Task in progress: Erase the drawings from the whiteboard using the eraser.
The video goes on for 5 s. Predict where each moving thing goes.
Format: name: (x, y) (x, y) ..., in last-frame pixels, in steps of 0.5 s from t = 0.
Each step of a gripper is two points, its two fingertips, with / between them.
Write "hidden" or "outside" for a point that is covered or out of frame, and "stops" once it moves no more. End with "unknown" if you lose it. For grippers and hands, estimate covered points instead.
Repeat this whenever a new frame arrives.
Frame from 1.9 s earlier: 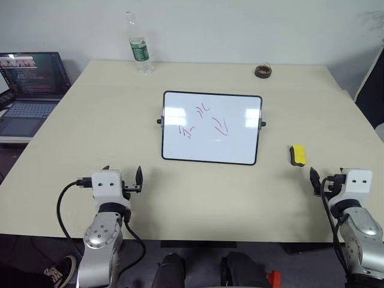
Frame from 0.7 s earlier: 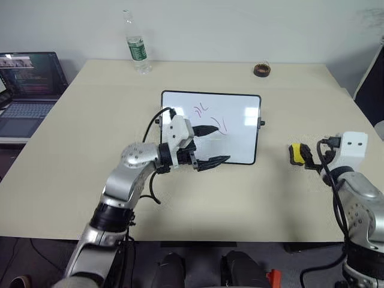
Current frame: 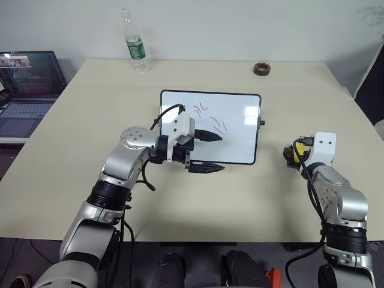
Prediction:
yellow and black eraser: (298, 155) (299, 154) (269, 140) (239, 126) (215, 124) (213, 122) (219, 133) (223, 132) (230, 127) (231, 134) (230, 139)
left gripper: (223, 139)/(225, 167) (219, 143)/(221, 172) (204, 139)/(212, 164) (189, 134)/(203, 157) (180, 134)/(197, 155) (182, 136)/(198, 157) stops
right gripper: (286, 149)/(313, 151) (292, 152)/(305, 152) (262, 140)/(274, 137) (233, 127)/(244, 122) (209, 127)/(219, 119) (207, 125)/(216, 116) (213, 135)/(221, 126) (217, 135)/(225, 125) (224, 130)/(232, 121) (225, 137)/(232, 127) (224, 142)/(232, 132)

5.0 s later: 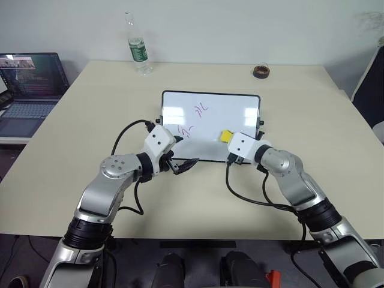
yellow and black eraser: (230, 139) (232, 134) (235, 130) (233, 136) (229, 134) (220, 124) (203, 105) (208, 96) (202, 115) (209, 110) (215, 105)
left gripper: (184, 138)/(199, 159) (182, 139)/(198, 160) (181, 140)/(196, 161) (165, 138)/(183, 155) (151, 133)/(172, 148) (142, 129)/(167, 143) (151, 131)/(173, 146) (152, 134)/(173, 149) (154, 134)/(176, 149) (152, 137)/(174, 152) (151, 140)/(172, 154)
right gripper: (224, 142)/(232, 132) (227, 138)/(235, 128) (229, 133)/(238, 124) (225, 137)/(236, 129) (218, 135)/(230, 128) (207, 124)/(220, 118) (196, 107)/(206, 99) (201, 98)/(211, 90) (196, 117)/(205, 109) (202, 111)/(212, 104) (208, 106)/(219, 99)

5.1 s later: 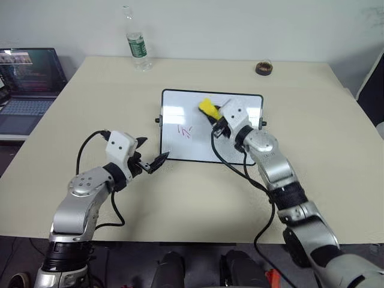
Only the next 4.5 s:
yellow and black eraser: (211, 110) (225, 156) (211, 139) (183, 131) (188, 126) (196, 119) (194, 138) (205, 146) (243, 150) (281, 154)
left gripper: (148, 138)/(170, 152) (135, 134)/(158, 148) (138, 136)/(160, 151) (145, 140)/(165, 156) (144, 143)/(164, 159) (145, 145)/(164, 160) (147, 145)/(166, 161) (152, 146)/(171, 162) (194, 147)/(205, 170) (237, 149)/(239, 177)
right gripper: (200, 109)/(212, 104) (211, 157)/(226, 151) (199, 140)/(212, 131) (179, 136)/(182, 125) (183, 131)/(188, 120) (191, 123)/(196, 113) (190, 143)/(194, 131) (199, 151)/(200, 140) (236, 152)/(243, 146) (273, 154)/(286, 151)

